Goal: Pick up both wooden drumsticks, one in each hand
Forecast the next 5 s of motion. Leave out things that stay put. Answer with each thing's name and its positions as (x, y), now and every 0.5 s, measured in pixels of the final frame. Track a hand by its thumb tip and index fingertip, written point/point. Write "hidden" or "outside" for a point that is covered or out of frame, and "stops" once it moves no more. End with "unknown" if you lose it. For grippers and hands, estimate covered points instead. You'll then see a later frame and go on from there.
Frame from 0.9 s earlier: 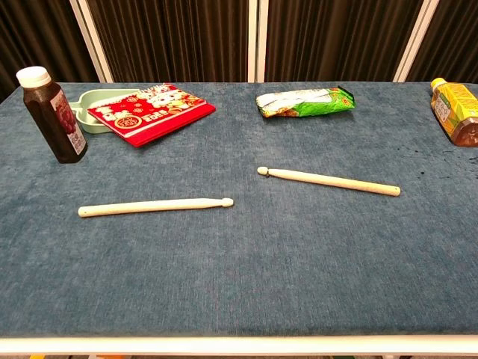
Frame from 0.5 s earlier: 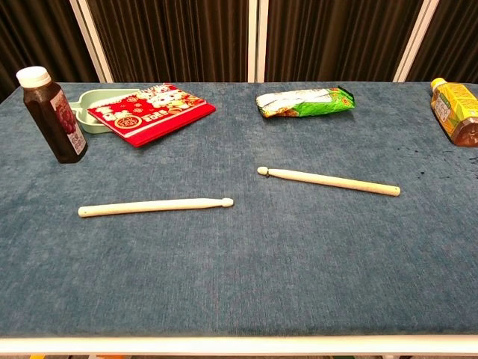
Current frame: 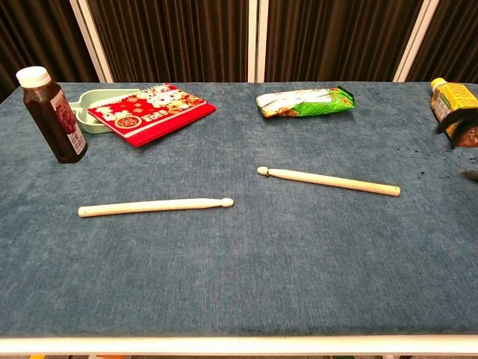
wooden drumstick: (329, 181) (329, 181) (328, 181) (326, 180) (339, 134) (376, 79) (395, 72) (396, 83) (398, 89) (400, 102) (366, 119)
wooden drumstick: (155, 206) (155, 206) (155, 206) (155, 206) (155, 206) (155, 206) (155, 206) (155, 206) (156, 204) (163, 185) (187, 142)
left robot hand: outside outside outside outside (0, 153)/(14, 117) (46, 188)/(61, 156) (92, 215)/(105, 191) (97, 217)/(103, 200) (101, 218)/(105, 204) (111, 210)/(112, 196) (133, 186)/(130, 172)
right robot hand: (462, 174)/(438, 132) (391, 186)/(375, 162) (377, 197)/(366, 177) (374, 192)/(366, 178) (399, 148)/(385, 132) (439, 97)/(435, 82) (454, 93)/(449, 78) (451, 104)/(442, 90) (452, 110)/(442, 96) (454, 125)/(445, 112) (423, 152)/(415, 137)

